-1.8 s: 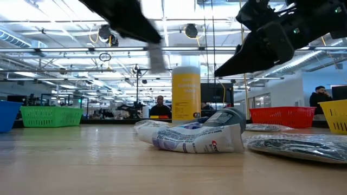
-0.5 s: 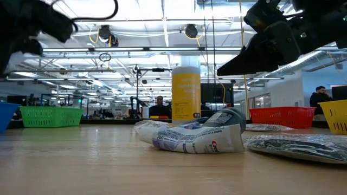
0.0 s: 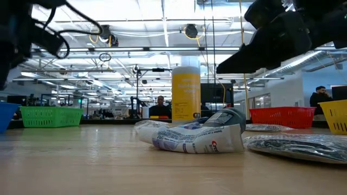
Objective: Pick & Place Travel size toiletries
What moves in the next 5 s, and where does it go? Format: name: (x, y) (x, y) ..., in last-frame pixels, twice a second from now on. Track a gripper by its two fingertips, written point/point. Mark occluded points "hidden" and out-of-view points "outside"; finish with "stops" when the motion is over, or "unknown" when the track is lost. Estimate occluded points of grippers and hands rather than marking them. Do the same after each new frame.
small white bottle: (11, 75) (26, 83) (16, 85) hidden hidden hidden hidden hidden hidden hidden hidden
grey toiletry bottle: (223, 122) (223, 122) (223, 122) (223, 122) (223, 122) (223, 122) (223, 121) (225, 113) (227, 105) hidden hidden
blue plastic basket: (1, 117) (12, 117) stops
robot's left gripper: outside (18, 99)/(15, 99) outside outside (27, 73)/(23, 68) (155, 26)/(155, 20) (172, 95)/(174, 94) (175, 101)/(177, 101) stops
robot's right gripper: (222, 68)/(219, 70) (222, 66)/(219, 68) (222, 65)/(219, 68) (224, 65)/(219, 68) (224, 65)/(219, 68) (249, 40)/(231, 50) (236, 75)/(223, 81) (241, 128)/(219, 122) (240, 117)/(227, 116) (258, 78)/(264, 77) (274, 96)/(282, 94)

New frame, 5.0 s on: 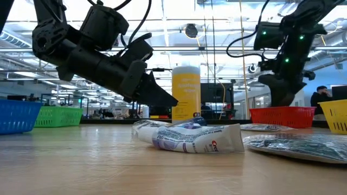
black cable in clear bag: (267, 127) (267, 127) (267, 127) (267, 127) (267, 127) (264, 127) (250, 123) (233, 112) (219, 98) (199, 100) (102, 60)
robot's left gripper: (174, 103)/(177, 103) (173, 105)/(176, 104) (173, 105)/(176, 104) (174, 104)/(177, 103) (174, 103)/(177, 101) (174, 103)/(177, 101) (175, 102)/(178, 100) (187, 81)/(192, 72) (212, 90)/(216, 82) (195, 86)/(196, 85) (102, 57)/(102, 57)
robot's right gripper: (275, 96)/(283, 93) (272, 103)/(282, 99) (261, 84)/(270, 83) (238, 73)/(237, 78) (238, 104)/(240, 102) (259, 112)/(267, 111) (255, 117)/(255, 116) (224, 81)/(224, 81) (222, 75)/(222, 75) (224, 59)/(224, 60) (233, 53)/(232, 55)

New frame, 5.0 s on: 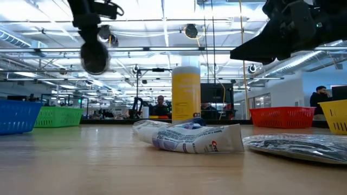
black cable in clear bag: (95, 57) (78, 76) (63, 93) (56, 103) hidden hidden hidden hidden hidden hidden hidden
robot's left gripper: (99, 57)/(99, 57) (75, 74)/(74, 74) (64, 89)/(62, 88) (56, 106)/(55, 106) (55, 99)/(51, 99) (60, 92)/(61, 92) (62, 109)/(62, 109) (62, 112)/(62, 112) (101, 76)/(101, 76) (133, 53)/(133, 52) (145, 44)/(145, 44)
robot's right gripper: (233, 53)/(232, 54) (233, 48)/(232, 50) (233, 48)/(232, 50) (233, 48)/(232, 50) (233, 48)/(232, 50) (233, 48)/(232, 50) (233, 48)/(232, 50) (233, 48)/(232, 50) (232, 58)/(232, 59) (229, 74)/(228, 75) (219, 73)/(217, 74)

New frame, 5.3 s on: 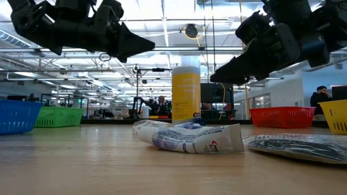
dark blue tube: (185, 124) (185, 124) (185, 124) (185, 124) (184, 124) (183, 122) (185, 118) (202, 89) (204, 75) (198, 69) (201, 66)
white item in clear bag: (153, 127) (153, 127) (153, 127) (153, 127) (153, 127) (155, 126) (165, 126) stops
robot's left gripper: (156, 46)/(156, 45) (158, 57)/(158, 56) (157, 67)/(157, 67) (168, 80)/(167, 78) (172, 77)/(172, 75) (172, 77)/(171, 75) (171, 76)/(171, 75) (160, 73)/(160, 72) (160, 36)/(157, 33) (186, 54)/(188, 66) (195, 62)/(196, 77)
robot's right gripper: (219, 74)/(214, 78) (219, 81)/(214, 85) (208, 105)/(202, 104) (205, 114)/(197, 114) (205, 115)/(197, 114) (198, 130)/(192, 128) (206, 120)/(202, 120) (224, 82)/(220, 83) (219, 78)/(216, 79) (213, 72)/(212, 74) (215, 69)/(213, 73)

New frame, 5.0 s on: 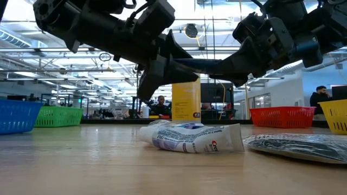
dark blue tube: (201, 66) (200, 63) (187, 47) (184, 38) (192, 39) (194, 39) (244, 35) (306, 32) (343, 29) hidden hidden
robot's left gripper: (195, 62)/(196, 77) (194, 66)/(194, 67) (184, 50)/(184, 51) (169, 45)/(169, 45) (195, 48)/(195, 48) (196, 45)/(196, 45) (194, 40)/(193, 39) (168, 59)/(171, 61) (168, 60)/(171, 61) (169, 58)/(172, 59) (170, 57)/(173, 58)
robot's right gripper: (215, 69)/(213, 73) (216, 67)/(212, 73) (216, 60)/(211, 68) (229, 62)/(225, 68) (225, 43)/(219, 42) (212, 43)/(208, 42) (218, 58)/(216, 56) (321, 36)/(313, 42) outside outside (345, 66)/(332, 72)

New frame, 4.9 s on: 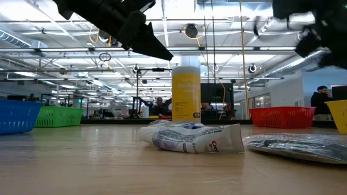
white item in clear bag: (165, 127) (165, 127) (165, 127) (166, 127) (167, 127) (176, 123) (108, 91) (69, 95) (62, 104) (60, 107) hidden
robot's left gripper: (170, 57)/(173, 58) (166, 55)/(169, 57) (162, 62)/(167, 62) (170, 103)/(173, 106) (161, 124)/(160, 121) (161, 125)/(161, 125) (101, 84)/(101, 84) (56, 86)/(56, 86) (46, 101)/(48, 102) (52, 94)/(60, 95) (61, 116)/(62, 116)
robot's right gripper: outside (220, 20)/(217, 26) (200, 86)/(201, 86) (221, 99)/(224, 99) (226, 103)/(228, 104) stops

